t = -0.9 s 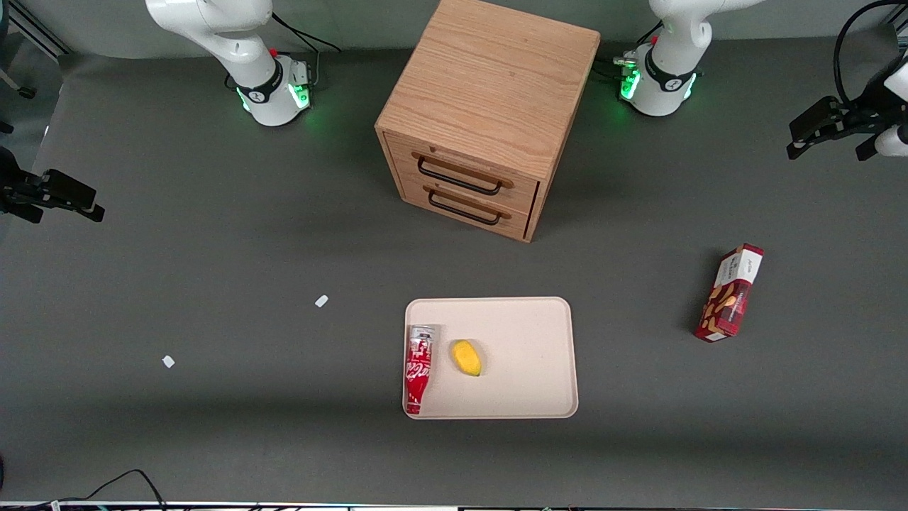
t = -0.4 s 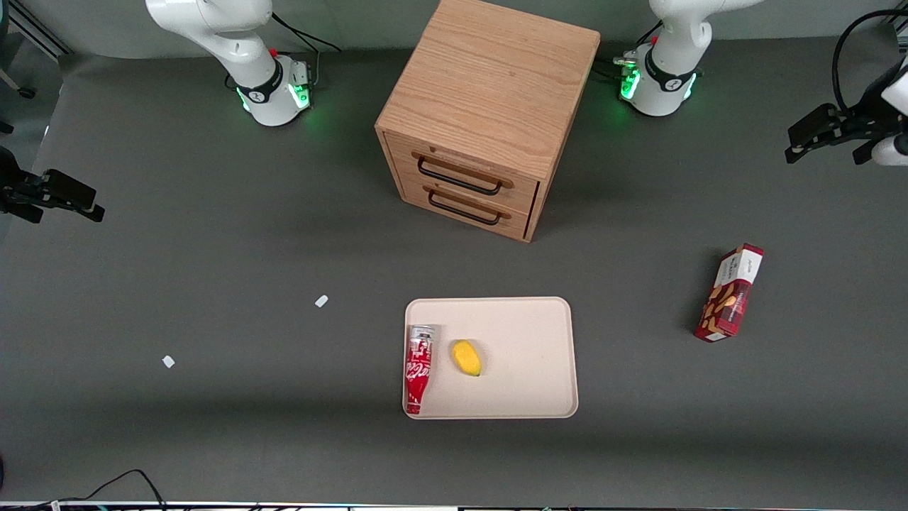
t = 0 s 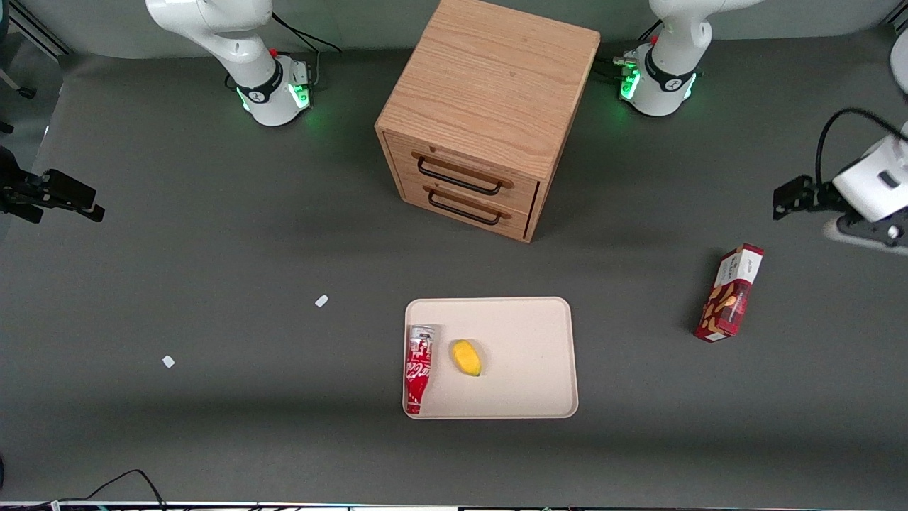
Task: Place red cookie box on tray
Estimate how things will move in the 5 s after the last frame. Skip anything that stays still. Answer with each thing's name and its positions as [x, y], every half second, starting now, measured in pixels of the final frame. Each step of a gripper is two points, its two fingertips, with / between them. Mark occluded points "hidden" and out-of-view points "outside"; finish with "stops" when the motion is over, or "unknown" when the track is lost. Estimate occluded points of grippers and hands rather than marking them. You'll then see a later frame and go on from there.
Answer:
red cookie box: [729, 292] [729, 292] [729, 292] [728, 292] [732, 291] [754, 285] [755, 277] [682, 297] [601, 332] [567, 346] [558, 348]
gripper: [777, 214]/[836, 225] [758, 275]/[805, 294] [716, 286]/[755, 305] [714, 289]/[736, 300] [722, 293]/[728, 296] [754, 294]/[760, 297] [762, 271]/[769, 273] [678, 301]/[686, 301] [584, 338]/[590, 338] [559, 353]/[565, 353] [554, 351]/[563, 352]

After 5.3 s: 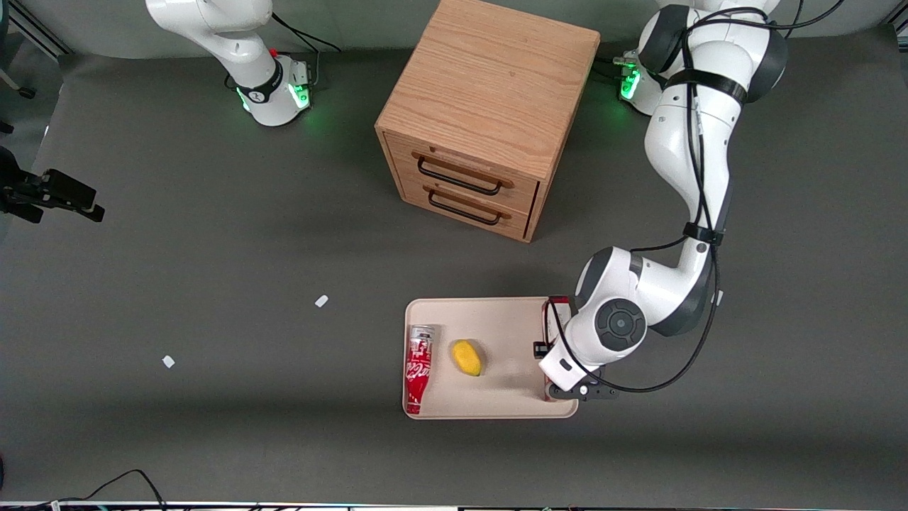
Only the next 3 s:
gripper: [546, 355]/[571, 355] [538, 357]/[579, 356] [551, 361]/[594, 359] [652, 321]/[701, 314] [750, 248]/[804, 238] [782, 182]/[843, 174] [781, 171]/[843, 167]

